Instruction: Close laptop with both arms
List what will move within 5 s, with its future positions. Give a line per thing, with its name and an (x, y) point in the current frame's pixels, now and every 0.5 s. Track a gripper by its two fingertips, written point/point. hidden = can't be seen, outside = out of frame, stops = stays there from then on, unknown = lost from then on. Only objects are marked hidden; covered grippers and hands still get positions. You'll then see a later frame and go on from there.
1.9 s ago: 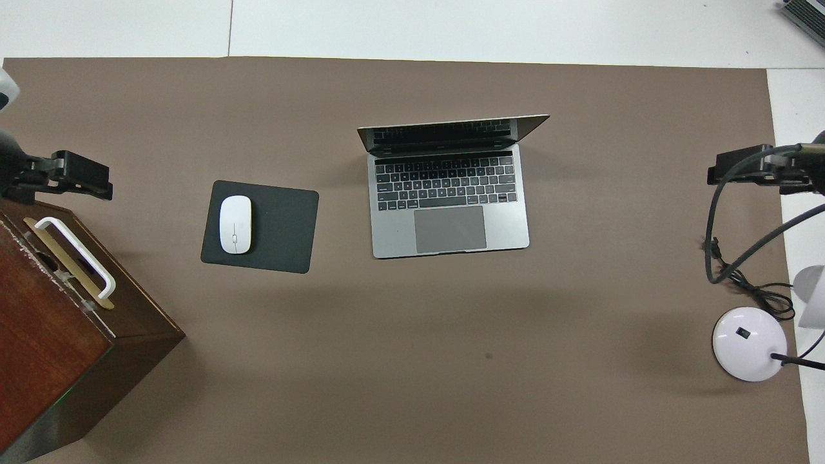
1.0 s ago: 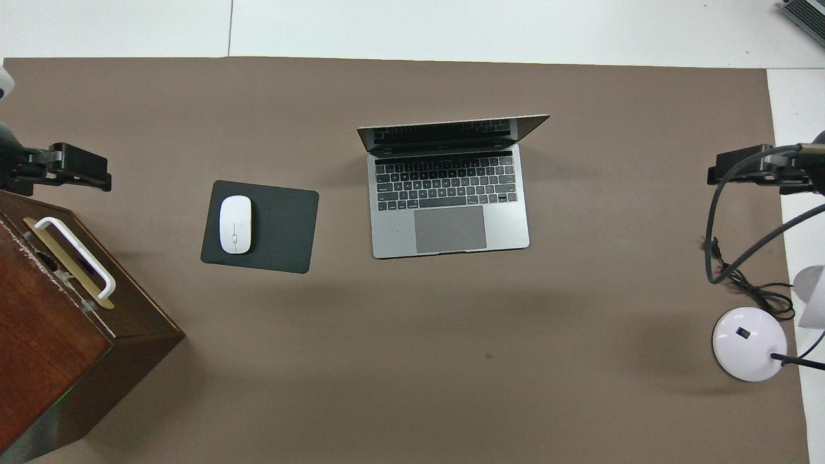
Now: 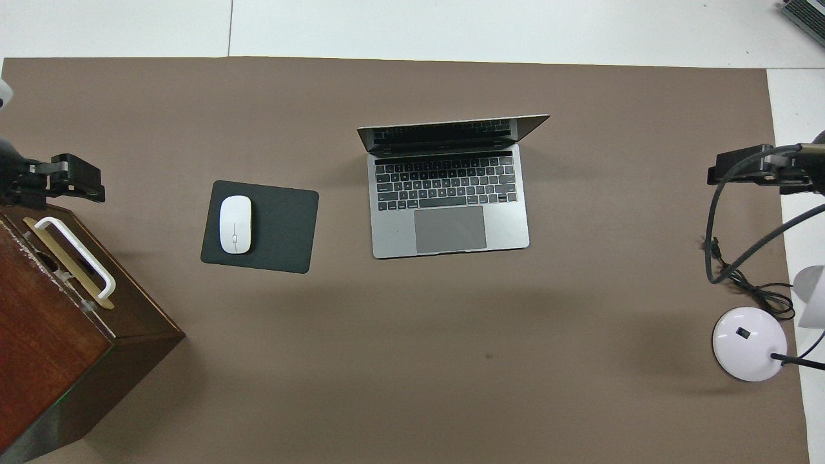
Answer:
robot's left gripper: (96, 193)/(42, 202) (116, 209)/(115, 210) (179, 237)/(179, 237) (203, 230)/(203, 231) (265, 235)/(265, 236) (278, 240)/(278, 241) (281, 236)/(281, 237) (314, 250)/(315, 250) (339, 245)/(339, 246) (356, 241)/(357, 242) (367, 233)/(368, 234)
robot's right gripper: (782, 184)/(713, 175) (781, 184)/(713, 175) (780, 184)/(713, 175) (744, 182)/(732, 180) (738, 180)/(737, 180) (711, 153)/(710, 153) (662, 138)/(661, 138) (628, 125)/(628, 125) (585, 118)/(584, 118) (549, 113)/(548, 113) (526, 112)/(526, 112)

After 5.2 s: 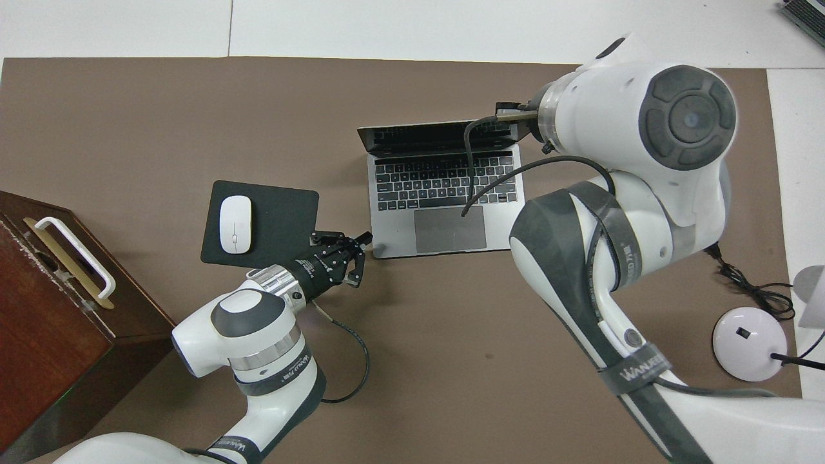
robot's right gripper: (516, 108)/(515, 108) (496, 93)/(496, 93) (482, 85)/(482, 85) (476, 82)/(476, 82) (463, 88)/(463, 88) (462, 97)/(461, 97) (459, 110)/(459, 110) (458, 125)/(457, 125) (457, 137)/(457, 137) (457, 148)/(457, 148) (456, 158)/(455, 158)

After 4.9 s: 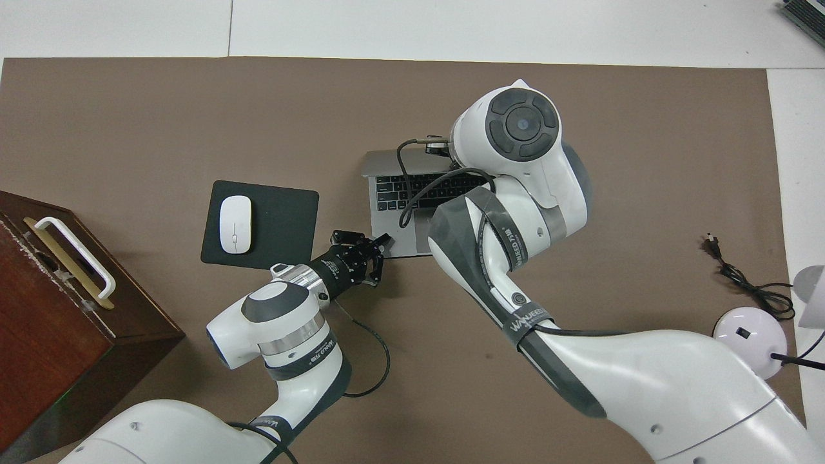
robot's right gripper: (456, 157)/(455, 156) (457, 168)/(456, 168) (457, 173)/(457, 173) (459, 183)/(458, 183) (460, 189)/(460, 189) (461, 193)/(460, 192) (461, 196)/(461, 196) (461, 195)/(461, 194) (465, 192)/(464, 192) (468, 176)/(468, 176) (483, 157)/(482, 156)

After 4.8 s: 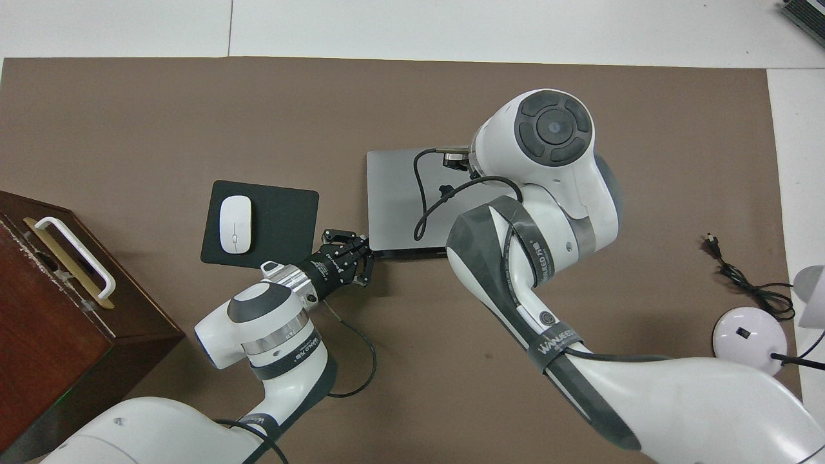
robot's left gripper: (377, 233)/(378, 233) (360, 231)/(360, 232) (333, 215)/(333, 215) (303, 193)/(304, 194) (256, 150)/(257, 151) (179, 111)/(180, 111) (139, 102)/(139, 103) (116, 148)/(116, 149) (85, 177)/(84, 177) (40, 237)/(39, 237) (16, 262)/(15, 262)
robot's right gripper: (474, 166)/(473, 166) (508, 142)/(507, 142) (563, 130)/(562, 130) (598, 143)/(598, 143) (630, 152)/(629, 152) (676, 160)/(675, 160) (696, 170)/(696, 170) (705, 175)/(696, 175) (744, 181)/(679, 180) (757, 186)/(683, 183) (766, 185)/(693, 181)

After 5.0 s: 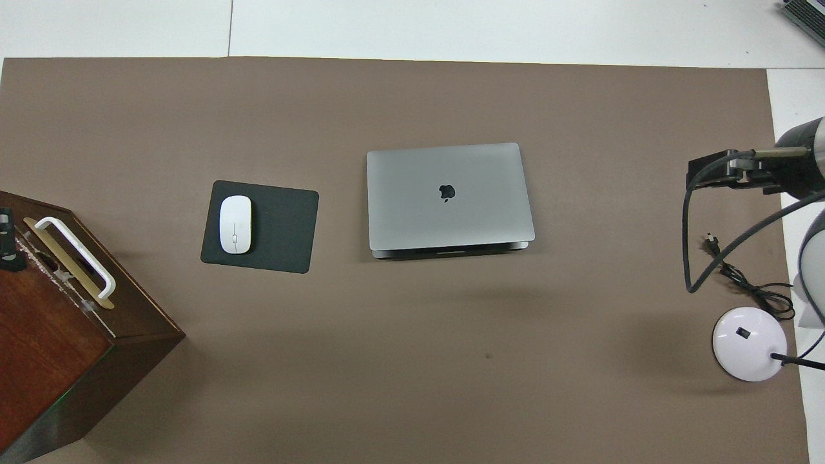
robot's left gripper: (16, 262)/(15, 262) (36, 257)/(36, 257) (66, 257)/(66, 257) (70, 254)/(70, 254) (94, 243)/(44, 252) (97, 222)/(21, 237) (87, 217)/(12, 234) (80, 211)/(5, 228) (77, 210)/(1, 227) (81, 211)/(5, 227) (100, 220)/(25, 233)
robot's right gripper: (765, 184)/(692, 181) (761, 185)/(689, 182) (761, 185)/(689, 182) (758, 186)/(686, 184) (751, 187)/(681, 185) (755, 187)/(685, 184) (745, 192)/(676, 188) (746, 192)/(677, 188) (757, 192)/(688, 186) (765, 192)/(696, 185) (772, 192)/(703, 184)

